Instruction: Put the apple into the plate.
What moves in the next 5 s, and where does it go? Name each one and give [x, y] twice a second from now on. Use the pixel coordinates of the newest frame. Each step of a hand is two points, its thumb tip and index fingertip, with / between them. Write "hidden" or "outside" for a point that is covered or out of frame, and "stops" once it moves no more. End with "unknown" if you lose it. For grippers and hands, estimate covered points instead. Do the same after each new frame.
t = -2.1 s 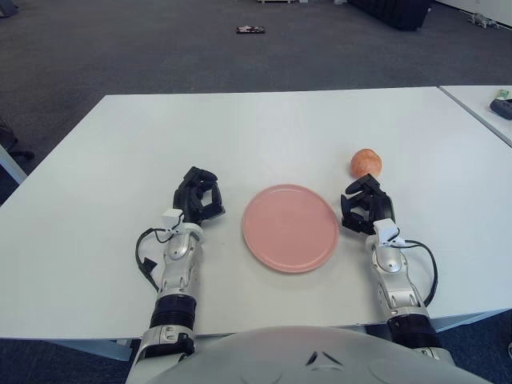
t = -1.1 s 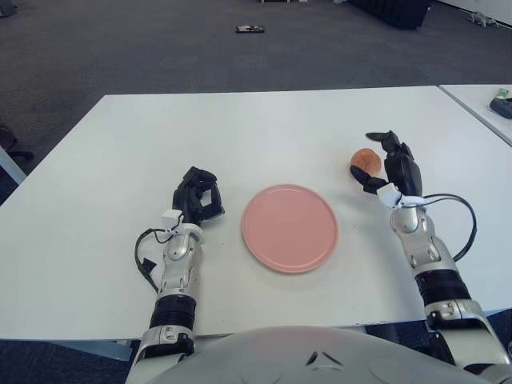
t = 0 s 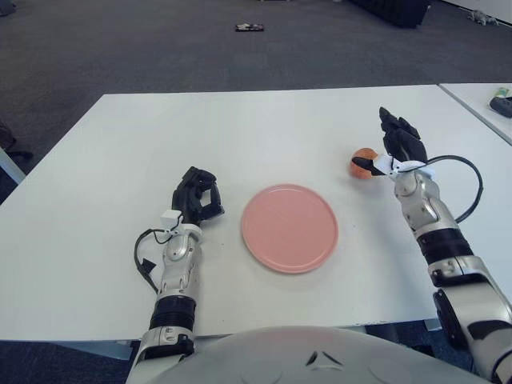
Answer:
red apple: [366, 164] [366, 164] [366, 163] [364, 161] [363, 160] [364, 162] [366, 165] [365, 161] [363, 149] [362, 134] [348, 137]
right robot hand: [352, 159]/[381, 107] [349, 169]/[366, 122] [349, 176]/[362, 136] [345, 174]/[357, 136] [345, 172]/[355, 140] [348, 174]/[351, 152] [351, 177]/[350, 156] [351, 173]/[351, 149] [353, 156]/[355, 132] [361, 133]/[362, 114] [349, 141]/[346, 114]

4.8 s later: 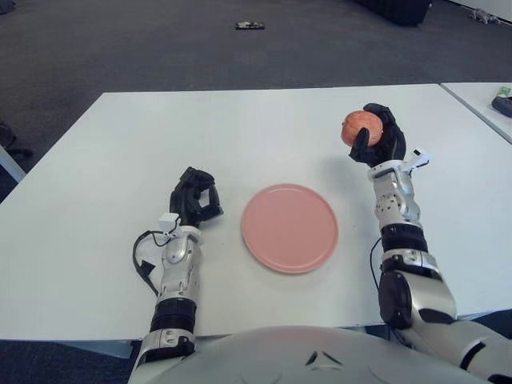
red apple: [362, 130] [327, 148] [309, 180] [309, 198] [309, 208] [300, 214] [294, 202] [302, 194] [307, 200] [305, 201] [296, 196]
right robot hand: [364, 128]/[364, 108] [326, 162]/[319, 124] [310, 202]/[290, 162] [312, 223]/[285, 189] [312, 233]/[281, 197] [307, 235]/[272, 184] [304, 235]/[269, 168] [302, 235]/[269, 164] [303, 198]/[295, 129] [332, 171]/[328, 140] [340, 169]/[339, 153]

